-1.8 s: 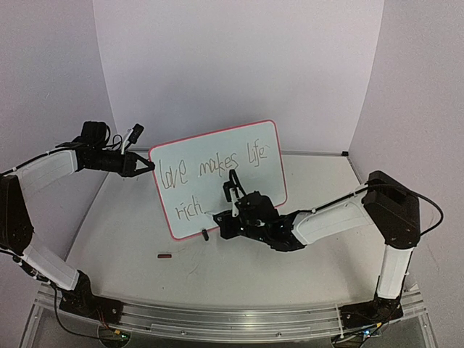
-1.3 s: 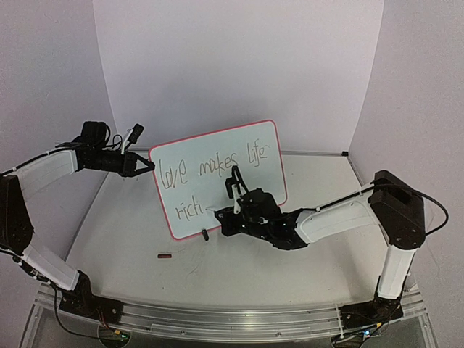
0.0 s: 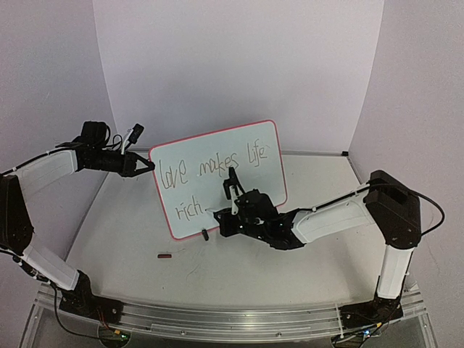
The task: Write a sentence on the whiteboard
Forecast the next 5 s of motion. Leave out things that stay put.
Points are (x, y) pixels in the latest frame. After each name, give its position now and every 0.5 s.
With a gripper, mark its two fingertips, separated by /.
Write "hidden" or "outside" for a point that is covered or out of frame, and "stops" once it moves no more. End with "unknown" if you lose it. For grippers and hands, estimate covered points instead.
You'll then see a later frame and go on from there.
white marker pen: (223, 215) (231, 196) (248, 190) (269, 191) (281, 202) (282, 205) (281, 206) (280, 207) (279, 208) (280, 209) (276, 208)
left gripper: (154, 167)/(154, 165) (154, 175)/(155, 171) (150, 178)/(150, 174) (150, 192)/(149, 188) (161, 227)/(160, 224) (163, 241)/(163, 236) (164, 252)/(165, 245) (166, 264)/(167, 254) (166, 267)/(167, 256) (165, 262)/(166, 254) (169, 262)/(169, 258)
right gripper: (213, 215)/(215, 212) (222, 195)/(224, 192) (240, 188)/(241, 185) (260, 190)/(262, 187) (273, 202)/(274, 199) (274, 205)/(275, 201) (273, 206)/(274, 203) (272, 207)/(272, 204) stops

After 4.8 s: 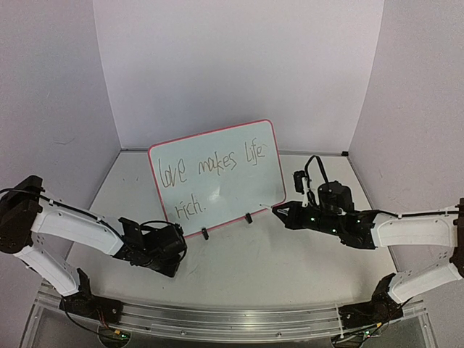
white marker pen: (280, 210) (271, 208) (254, 226) (247, 232) (240, 239) (233, 245) (230, 247) (227, 248) (230, 251) stops
red marker cap: hidden hidden (200, 257) (203, 258) (205, 259) (208, 260) (207, 260) (209, 260) (214, 261) stops
left gripper: (165, 260)/(165, 255) (174, 265)/(175, 261) (198, 262)/(196, 259) (200, 263)/(198, 260) (203, 264)/(201, 260) (205, 265)/(203, 261) (205, 265)/(203, 261) (207, 265)/(205, 261) (211, 267)/(209, 262) stops
right gripper: (272, 210)/(273, 207) (264, 209)/(264, 206) (252, 228)/(251, 225) (246, 234)/(244, 231) (239, 241)/(238, 237) (233, 247)/(231, 244) (231, 248)/(229, 246) (228, 250)/(226, 247) (228, 254)/(226, 250) stops

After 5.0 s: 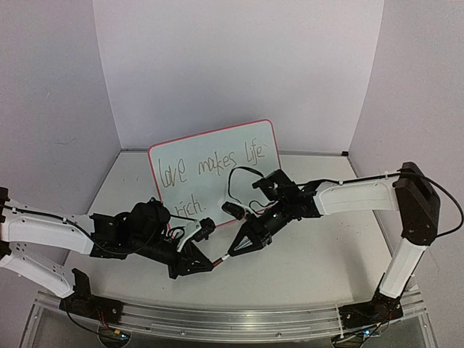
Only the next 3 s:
white marker pen: (232, 253) (250, 246) (268, 239) (286, 232) (281, 250) stops
red marker cap: (217, 262) (235, 255) (252, 247) (270, 239) (264, 247) stops
left gripper: (214, 268)/(212, 264) (203, 258)/(202, 253) (193, 248)/(192, 243) (182, 238)/(182, 233) (169, 232)/(168, 227) (145, 217)/(142, 210) (123, 197)/(118, 186)
right gripper: (230, 256)/(228, 252) (247, 250)/(245, 246) (264, 243)/(263, 240) (282, 237)/(280, 233) (298, 237)/(284, 234) (316, 220)/(304, 217) (342, 195)/(336, 186)

